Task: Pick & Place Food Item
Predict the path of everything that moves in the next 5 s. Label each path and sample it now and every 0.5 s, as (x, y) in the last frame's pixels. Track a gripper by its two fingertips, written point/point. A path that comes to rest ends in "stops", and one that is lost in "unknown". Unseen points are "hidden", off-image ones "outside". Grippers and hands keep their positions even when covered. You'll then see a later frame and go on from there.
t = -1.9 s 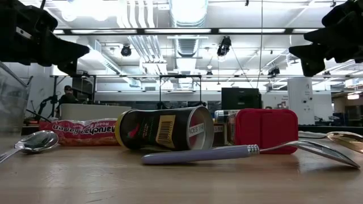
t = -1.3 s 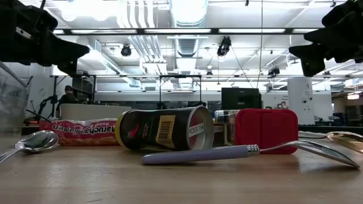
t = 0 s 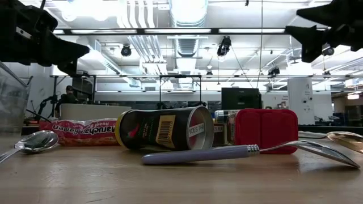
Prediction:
robot's right gripper: (293, 16)/(284, 30) (274, 32)/(272, 43) (251, 23)/(251, 33) (242, 72)/(251, 75) (232, 98)/(244, 100) (229, 117)/(242, 119) (228, 125)/(241, 127) (230, 126)/(234, 127) (230, 123)/(231, 123) (225, 103)/(225, 103) (217, 71)/(217, 71)

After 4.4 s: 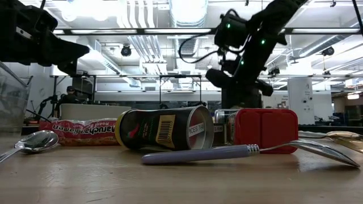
yellow snack bag: hidden (234, 104) hidden hidden hidden hidden hidden hidden hidden hidden (209, 120)
robot's right gripper: (226, 109)/(226, 109) (221, 79)/(221, 79) (210, 61)/(210, 61) (212, 64)/(212, 64) (219, 80)/(219, 80) (210, 89)/(219, 93) (202, 103)/(219, 109) (198, 117)/(214, 122) (203, 120)/(208, 122) (205, 121)/(206, 121) (198, 106)/(198, 106)

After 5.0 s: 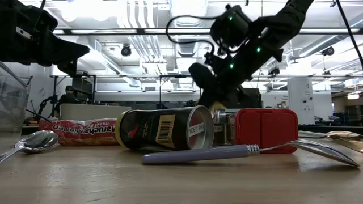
yellow snack bag: (209, 120) (193, 96) (174, 58) (156, 27) (115, 12) (70, 7) (40, 13) (9, 19) (6, 27) (13, 40) (14, 43)
clear plastic bin: (10, 99) (10, 99) (10, 99) (10, 99) (10, 99) (10, 99) (10, 99) (10, 99) (10, 97) (10, 88) (10, 88)
robot's right gripper: (198, 106)/(198, 106) (184, 73)/(184, 73) (166, 31)/(166, 31) outside outside outside outside outside outside outside outside

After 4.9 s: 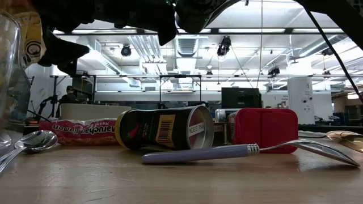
robot's right gripper: outside outside outside outside outside (94, 6)/(102, 22) (184, 18)/(187, 27) (249, 29)/(246, 35) (270, 30)/(265, 39) (269, 33)/(264, 42) (267, 33)/(265, 45)

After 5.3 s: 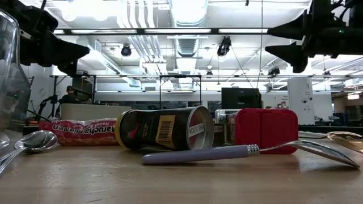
robot's left gripper: (88, 51)/(88, 51) (90, 47)/(90, 47) (103, 63)/(103, 63) (98, 70)/(98, 70) (85, 88)/(85, 88) (84, 95)/(84, 95) (81, 96)/(84, 95) (70, 112)/(85, 110) (72, 127)/(84, 127) (78, 134)/(90, 133) (84, 132)/(90, 131)

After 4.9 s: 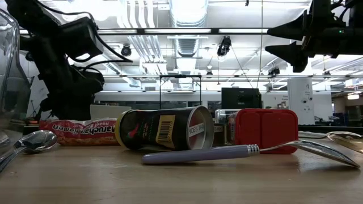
blue and yellow ramen packet: hidden hidden (108, 119) (112, 107) (116, 81) (90, 49) (54, 18) (27, 16) (19, 56) (9, 85) (7, 89)
robot's left gripper: (83, 132)/(90, 132) (89, 131)/(89, 131) (94, 126)/(95, 126) (109, 99)/(110, 99) (108, 64)/(108, 63) (91, 27)/(91, 27) outside outside outside outside outside

